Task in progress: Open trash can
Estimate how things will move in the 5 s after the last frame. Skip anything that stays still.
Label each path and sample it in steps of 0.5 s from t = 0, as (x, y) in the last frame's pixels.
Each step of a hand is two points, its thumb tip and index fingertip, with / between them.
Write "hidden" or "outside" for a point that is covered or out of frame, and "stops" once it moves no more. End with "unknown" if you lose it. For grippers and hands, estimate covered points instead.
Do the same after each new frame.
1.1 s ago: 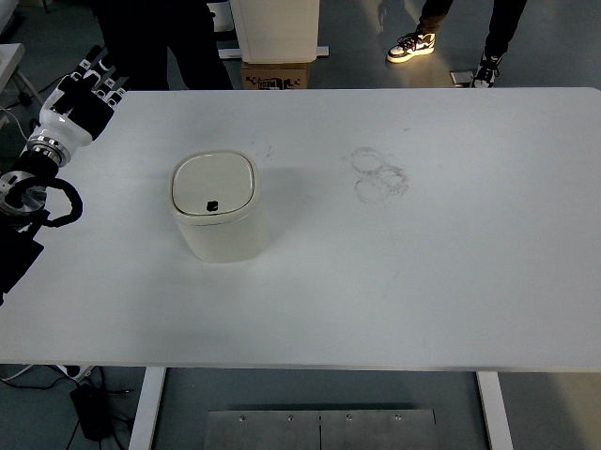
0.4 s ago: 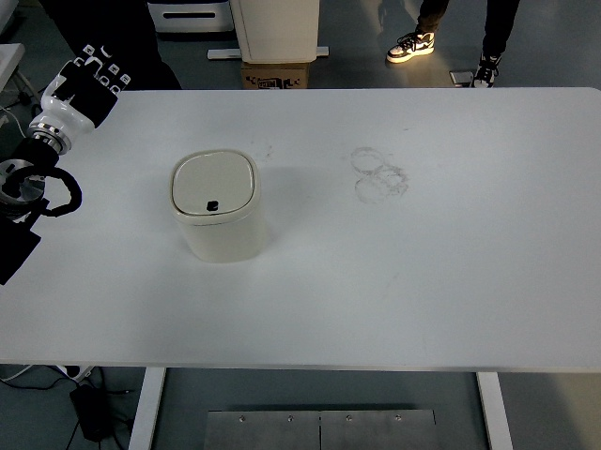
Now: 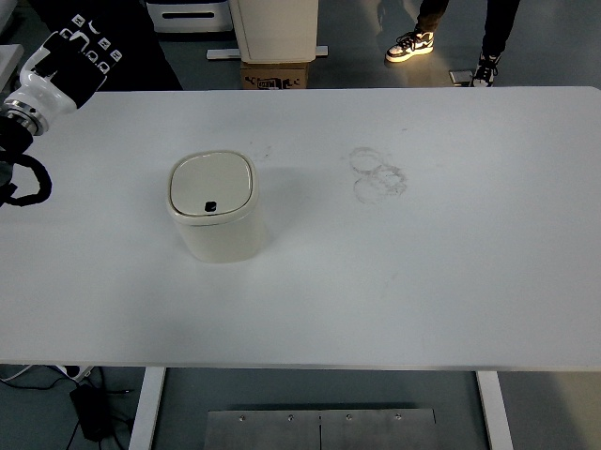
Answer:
cream trash can lid: (213, 184) (213, 184) (213, 184) (213, 184) (213, 184) (213, 184) (213, 184) (213, 184) (213, 183) (211, 174) (204, 131)
black and white robot hand: (100, 21)/(86, 8) outside (164, 10)/(178, 0) (175, 98)/(190, 63) (170, 163)/(187, 108) (168, 230)/(191, 172) (179, 255)/(203, 200) (182, 258)/(210, 205) (185, 259)/(215, 207) (188, 235)/(216, 186) (195, 145)/(218, 87)

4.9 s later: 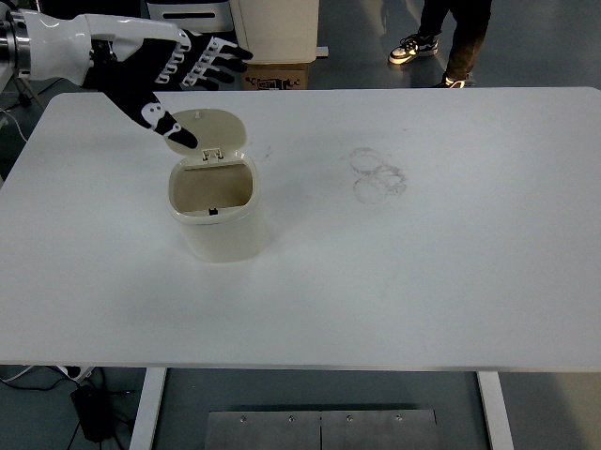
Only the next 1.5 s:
black and white robot hand: (195, 145)/(218, 87) outside outside (71, 35)/(58, 24)

